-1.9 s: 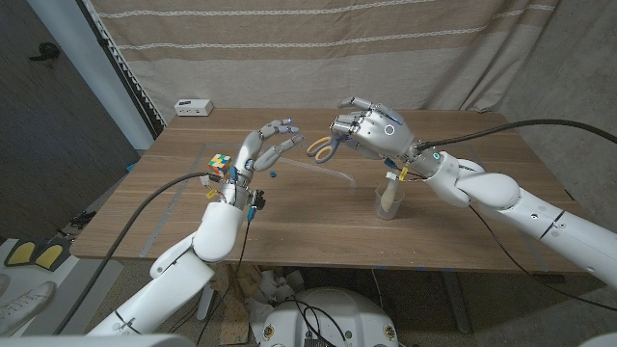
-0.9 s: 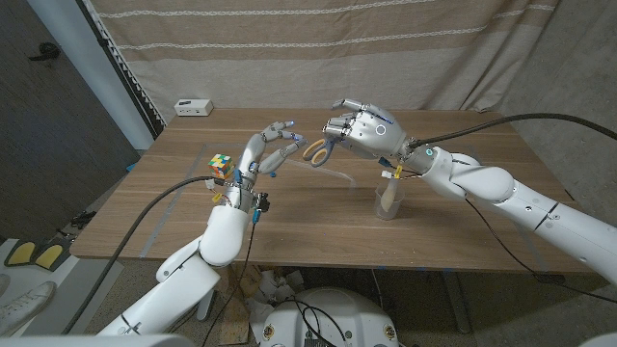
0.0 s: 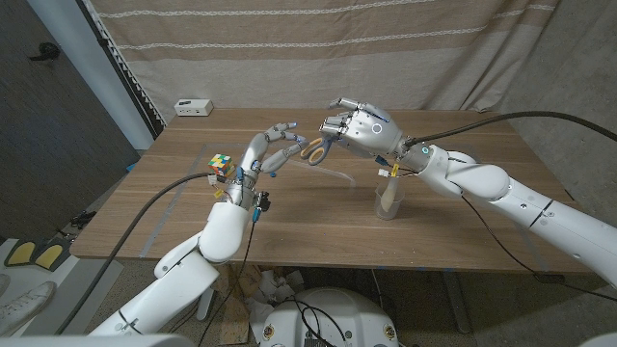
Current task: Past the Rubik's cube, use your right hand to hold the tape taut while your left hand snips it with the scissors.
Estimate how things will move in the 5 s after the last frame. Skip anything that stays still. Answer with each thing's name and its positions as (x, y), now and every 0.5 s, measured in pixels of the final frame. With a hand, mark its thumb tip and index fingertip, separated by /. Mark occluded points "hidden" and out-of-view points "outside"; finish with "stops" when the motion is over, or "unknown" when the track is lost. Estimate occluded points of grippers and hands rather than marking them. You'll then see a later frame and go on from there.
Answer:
left robot hand: (308, 143)/(305, 139) (309, 146)/(307, 140) (310, 149)/(306, 140) (312, 152)/(305, 141) (312, 154)/(304, 142) (312, 156)/(304, 145) (311, 158)/(303, 146) (312, 160)/(302, 148) (313, 161)/(304, 149) stops

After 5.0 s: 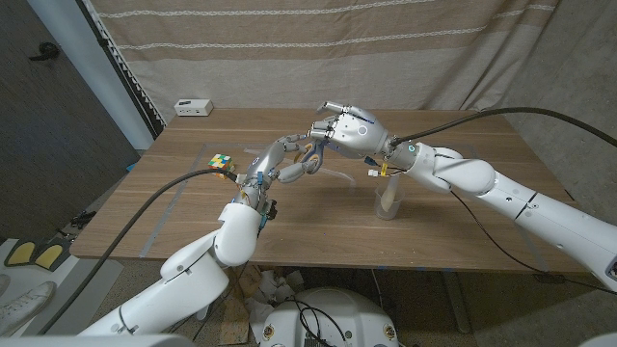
left robot hand: (316, 163)/(307, 150) (319, 164)/(308, 150) (322, 166)/(311, 151) (326, 167)/(313, 152) (330, 164)/(314, 152) (330, 160)/(314, 151) stops

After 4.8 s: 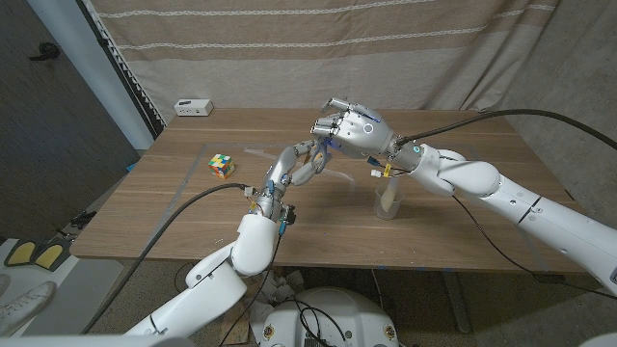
grey and yellow scissors: (321, 146) (321, 145) (321, 143) (323, 140) (325, 138) (322, 139) (317, 138) (314, 136) stops
right robot hand: (322, 140)/(317, 137) (322, 140)/(317, 136) (322, 138)/(319, 134) (326, 138)/(323, 129) (328, 138)/(327, 126) (323, 134)/(325, 123) (320, 132)/(324, 119) (322, 132)/(328, 117) (330, 125)/(335, 110) (338, 117)/(343, 103) (339, 116)/(345, 101)

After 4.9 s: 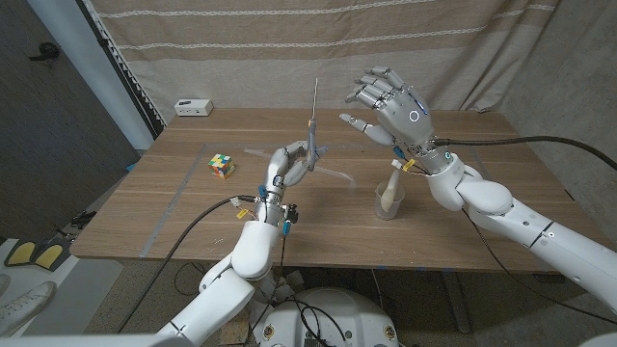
grey and yellow scissors: (312, 134) (316, 137) (314, 141) (306, 145) (301, 147) (297, 147) (292, 151) (290, 154) (291, 160) (291, 164) (291, 168)
left robot hand: (327, 148)/(317, 149) (332, 153)/(321, 159) (331, 155)/(321, 170) (323, 154)/(317, 174) (315, 152)/(312, 177) (312, 153)/(309, 179) (305, 150)/(308, 182) (300, 152)/(305, 186) (300, 158)/(303, 192) (301, 160)/(304, 197) (301, 163)/(303, 201)
right robot hand: (339, 116)/(345, 101) (339, 116)/(345, 101) (337, 118)/(341, 102) (334, 119)/(338, 103) (332, 118)/(336, 102) (330, 117)/(334, 101) (329, 116)/(332, 99) (327, 119)/(331, 98) (325, 121)/(331, 96) stops

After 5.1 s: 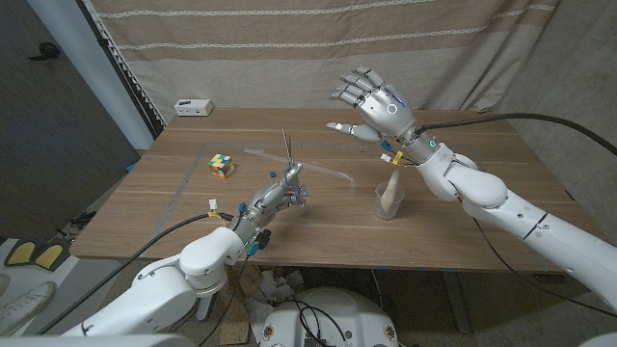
right robot hand: (326, 124)/(330, 98) (326, 126)/(328, 103) (326, 128)/(326, 107) (326, 135)/(325, 115) (329, 143)/(324, 124) (331, 150)/(325, 133) (334, 157)/(327, 141) (336, 162)/(329, 148) (338, 165)/(331, 152) (340, 168)/(332, 156) (341, 171)/(334, 160)

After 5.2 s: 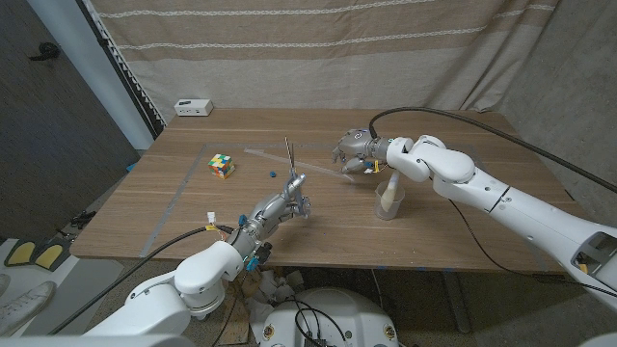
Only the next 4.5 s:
right robot hand: (342, 172)/(335, 161) (344, 173)/(337, 164) (346, 175)/(340, 167) (348, 176)/(343, 171) (350, 178)/(345, 173) (351, 179)/(346, 175) stops

